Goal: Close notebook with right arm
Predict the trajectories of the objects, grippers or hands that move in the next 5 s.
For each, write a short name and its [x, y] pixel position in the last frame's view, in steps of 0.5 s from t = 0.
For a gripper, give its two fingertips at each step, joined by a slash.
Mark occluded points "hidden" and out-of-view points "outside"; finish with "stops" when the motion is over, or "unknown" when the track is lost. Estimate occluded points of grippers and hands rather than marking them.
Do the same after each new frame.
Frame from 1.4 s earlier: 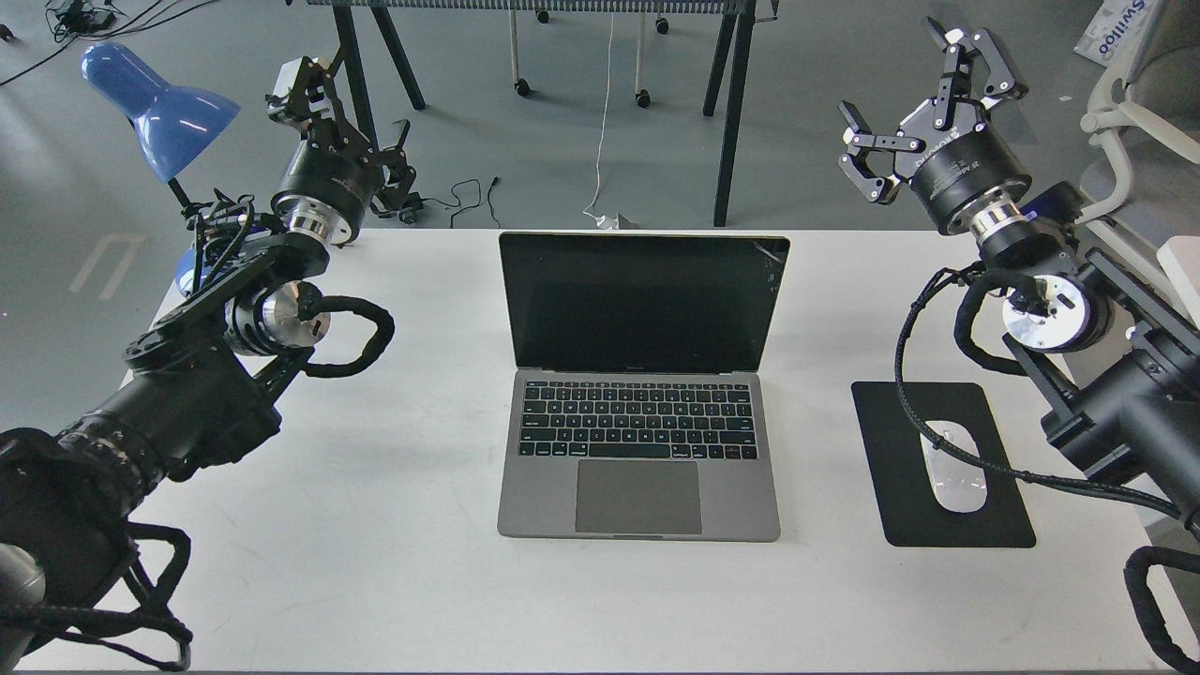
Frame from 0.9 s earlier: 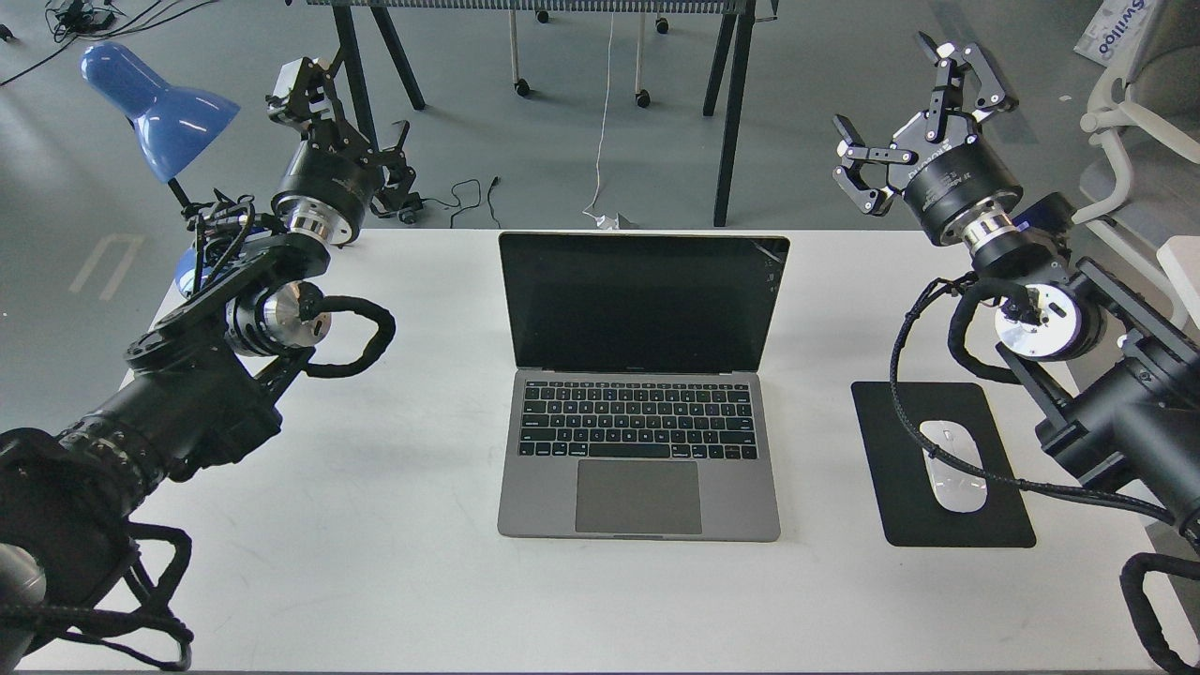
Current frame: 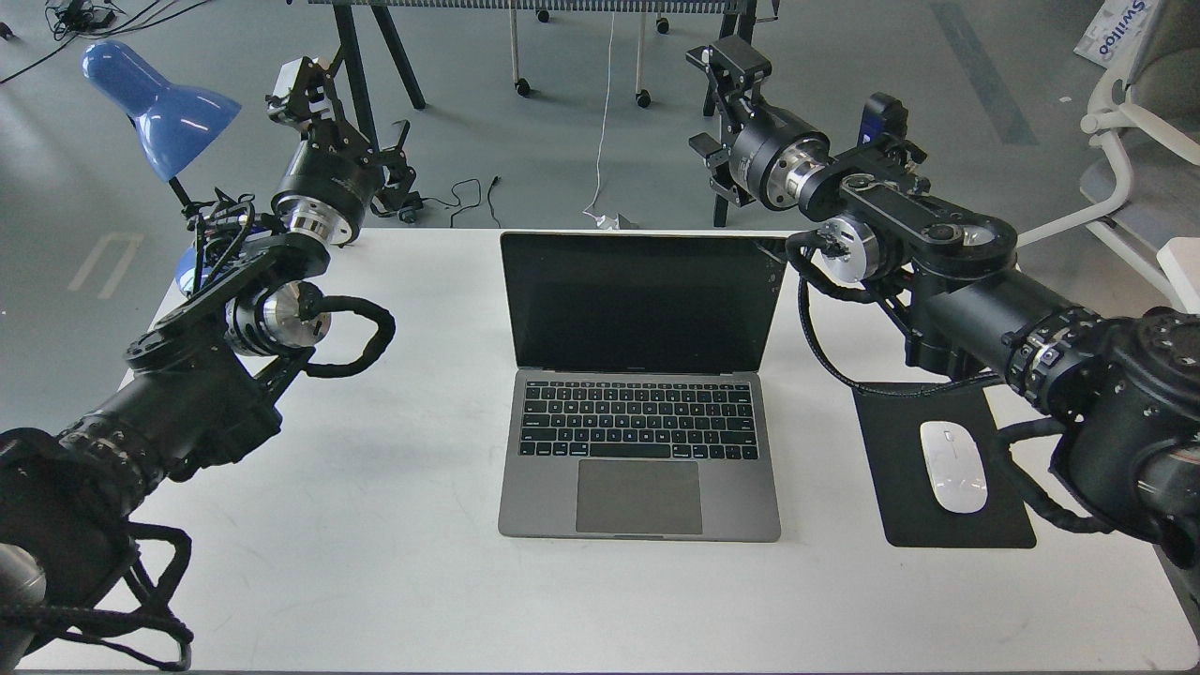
grey laptop: [641, 386] [640, 390] [639, 415] [639, 450] stops
robot's right gripper: [707, 47]/[705, 128] [665, 107]/[678, 180] [604, 177]/[625, 247] [600, 326]/[623, 389] [616, 401]/[642, 460] [615, 365]/[639, 424] [823, 22]/[778, 106] [949, 4]/[864, 75] [929, 34]/[850, 102] [871, 70]/[807, 141] [834, 59]/[770, 133]

